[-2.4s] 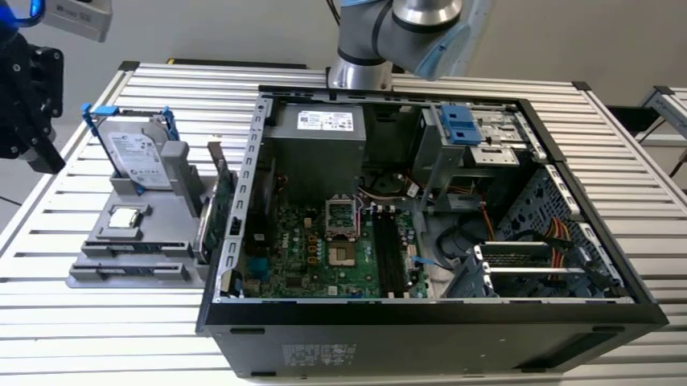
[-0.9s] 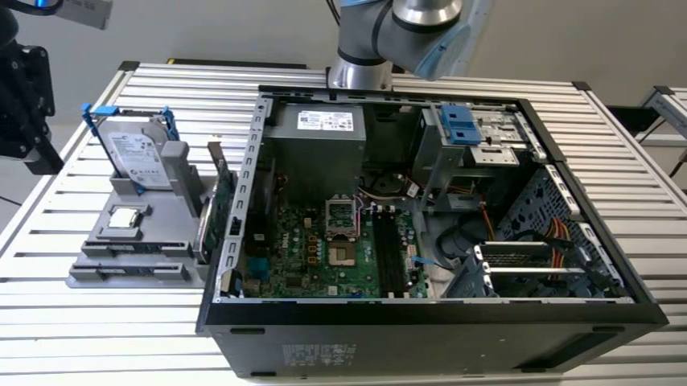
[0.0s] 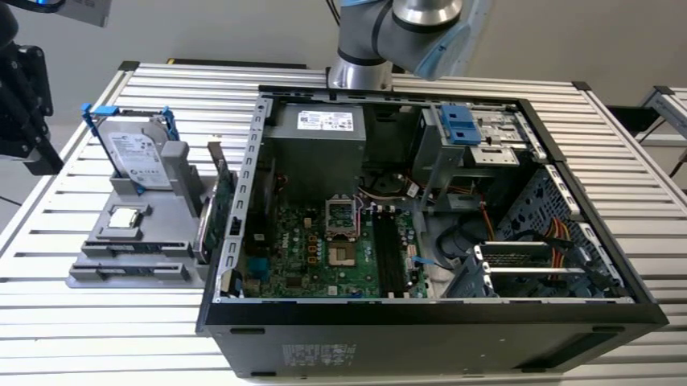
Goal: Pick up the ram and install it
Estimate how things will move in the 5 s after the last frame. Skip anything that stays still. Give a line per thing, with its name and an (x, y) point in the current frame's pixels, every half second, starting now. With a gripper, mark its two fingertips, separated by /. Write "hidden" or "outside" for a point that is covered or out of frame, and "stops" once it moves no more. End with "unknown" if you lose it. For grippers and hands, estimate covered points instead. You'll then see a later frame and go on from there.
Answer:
gripper: (50, 169)/(50, 169) (52, 163)/(47, 172) (58, 128)/(26, 194) (58, 128)/(26, 194) (58, 128)/(26, 194) (59, 128)/(26, 195) (61, 129)/(25, 196) (64, 132)/(27, 198) (67, 135)/(30, 201) (69, 138)/(33, 204) (74, 142)/(39, 207)

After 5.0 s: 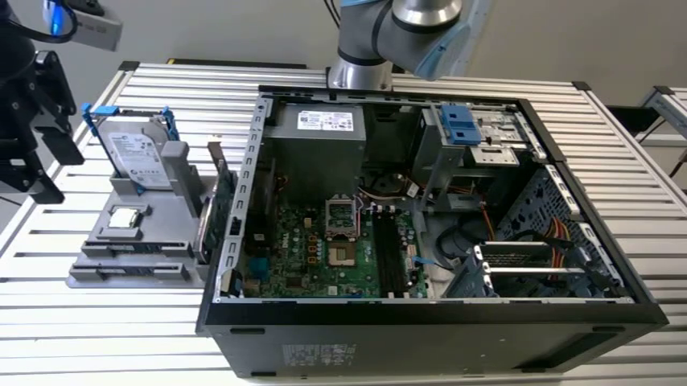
gripper: (74, 142)/(39, 207) (77, 144)/(41, 210) (80, 147)/(44, 212) (81, 148)/(46, 214) (82, 150)/(47, 216) (83, 152)/(49, 217) (84, 154)/(50, 219) (84, 155)/(50, 220) stops

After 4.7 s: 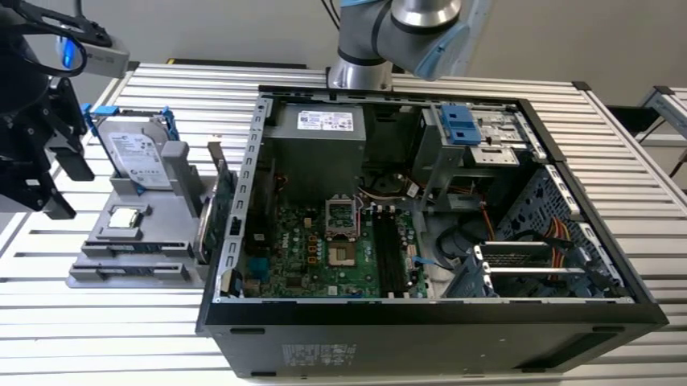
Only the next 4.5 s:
gripper: (85, 159)/(52, 224) (86, 161)/(53, 225) (87, 163)/(55, 227) (88, 165)/(57, 229) (90, 167)/(58, 231) (92, 170)/(60, 234) (93, 172)/(62, 236) (95, 174)/(63, 238) stops

